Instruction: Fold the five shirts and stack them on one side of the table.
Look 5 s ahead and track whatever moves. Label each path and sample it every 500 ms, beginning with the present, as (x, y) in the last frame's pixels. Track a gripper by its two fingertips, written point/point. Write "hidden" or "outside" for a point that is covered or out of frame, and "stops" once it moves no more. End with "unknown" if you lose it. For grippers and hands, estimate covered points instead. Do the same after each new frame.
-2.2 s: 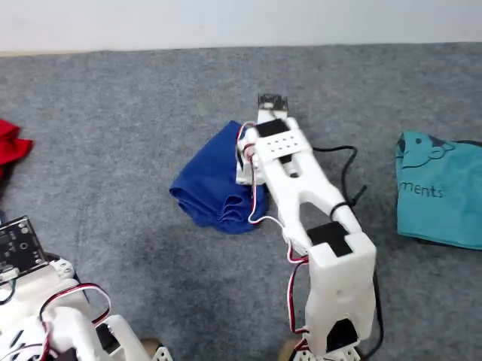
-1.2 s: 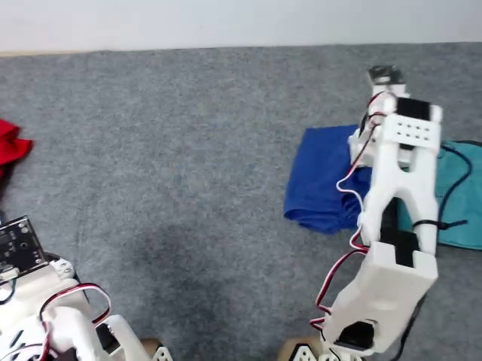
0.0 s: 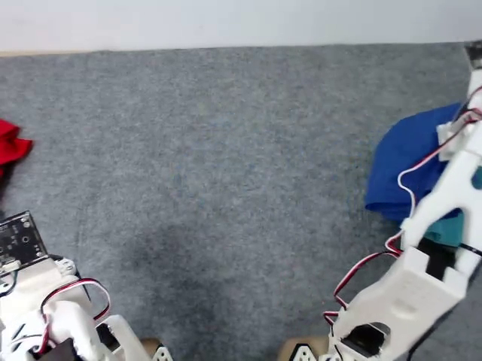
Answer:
blue folded shirt: (419, 162) (412, 153) (420, 159) (428, 165) (438, 178) (454, 185) (451, 188) (449, 188) (447, 189) stops
right gripper: (453, 150)/(459, 153) (436, 138)/(442, 140) (448, 144)/(454, 146) (459, 150)/(465, 152) (476, 168)/(480, 171) outside outside (452, 192)/(461, 196) (453, 182)/(462, 186) (447, 174)/(456, 178) (413, 204)/(422, 207)

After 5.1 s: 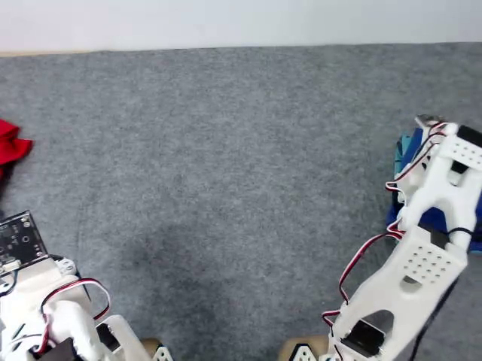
left gripper: (60, 265)/(43, 272) (61, 265)/(44, 273) (63, 267)/(47, 274) (63, 267)/(47, 274) (63, 267)/(47, 274) (63, 265)/(47, 271) (22, 185)/(9, 199) (9, 158)/(0, 165) (5, 145)/(0, 157) outside outside
right gripper: (407, 210)/(416, 213) (413, 192)/(422, 195) (410, 186)/(419, 189) (421, 169)/(430, 172) (416, 173)/(425, 176) (397, 170)/(406, 172) (383, 195)/(392, 198) (381, 239)/(390, 242) (408, 259)/(417, 263) (416, 263)/(424, 267) (407, 260)/(415, 264)

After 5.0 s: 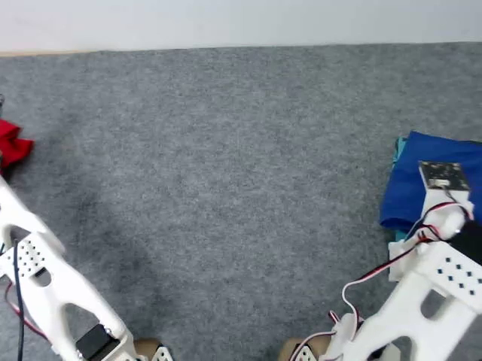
red shirt: (9, 146) (7, 147) (54, 153) (102, 160) (130, 164) (129, 164) (128, 164) (128, 162) (133, 161) (160, 167) (175, 184)
left gripper: outside outside outside outside (84, 91)/(57, 96) (112, 118)/(90, 121) (141, 146)/(123, 146) (133, 136)/(121, 135) (134, 127)/(128, 126) (215, 158)/(209, 154) (186, 172)/(167, 168)

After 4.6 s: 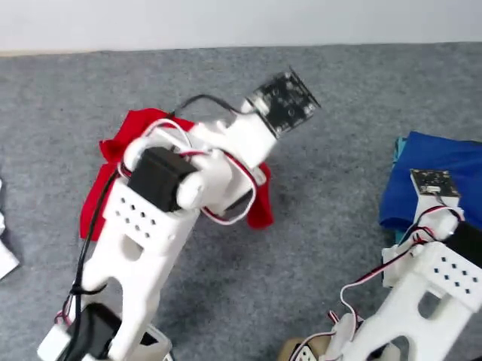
red shirt: (167, 174) (177, 186) (185, 196) stops
left gripper: (225, 186)/(218, 181) (177, 168)/(154, 164) (137, 160)/(102, 154) (139, 186)/(108, 171) (160, 188)/(135, 176) (150, 191)/(142, 186) (151, 196)/(138, 185) (151, 201)/(134, 185) (153, 206)/(133, 186) (151, 196)/(133, 182) (149, 186)/(133, 177)
right gripper: (401, 266)/(409, 270) (401, 266)/(409, 270) (401, 266)/(409, 270) (401, 266)/(409, 270) (401, 266)/(409, 270) (399, 266)/(408, 270) (392, 265)/(401, 268) (385, 264)/(394, 267) (381, 263)/(390, 266) stops

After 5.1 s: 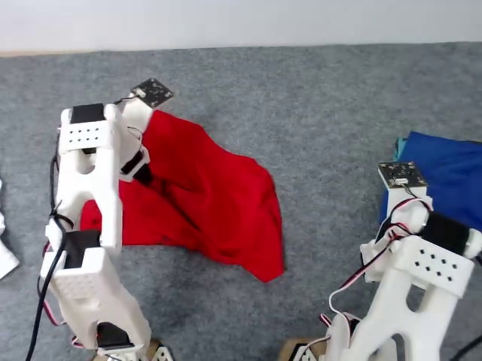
red shirt: (185, 196) (185, 196) (185, 196) (186, 195) (188, 192) (191, 184) (169, 181) (154, 194) (142, 204) stops
left gripper: (149, 183)/(133, 176) (146, 189)/(132, 181) (148, 199)/(140, 193) (150, 190)/(144, 185) (156, 177)/(150, 173) (154, 168)/(147, 165) (82, 164)/(75, 162) (68, 214)/(62, 215) (61, 255)/(55, 258) stops
right gripper: (380, 265)/(389, 268) (380, 263)/(389, 266) (380, 262)/(389, 265) (380, 262)/(389, 265) (380, 262)/(389, 265) (377, 262)/(387, 265) (352, 259)/(362, 260) (281, 251)/(291, 246) (212, 250)/(224, 238) (172, 263)/(185, 247) (161, 267)/(174, 251)

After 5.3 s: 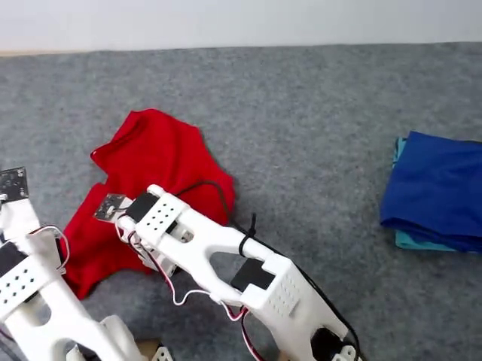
red shirt: (142, 204) (142, 204) (141, 205) (143, 200) (139, 189) (128, 169) (159, 179) (193, 189) (198, 192) stops
left gripper: (63, 256)/(56, 259) (63, 256)/(56, 259) (63, 256)/(56, 259) (53, 246)/(47, 249) (33, 205)/(26, 207) (14, 150)/(6, 152) (2, 158)/(0, 161) (0, 166)/(0, 170) (0, 158)/(0, 161) (1, 146)/(0, 150) (1, 134)/(0, 138)
right gripper: (154, 270)/(168, 254) (153, 271)/(164, 259) (154, 269)/(158, 264) (173, 238)/(178, 233) (212, 184)/(217, 180) (290, 136)/(296, 132) (373, 119)/(380, 116) (457, 141)/(465, 140) (467, 160)/(480, 156) (459, 176)/(480, 169) (450, 192)/(478, 182)

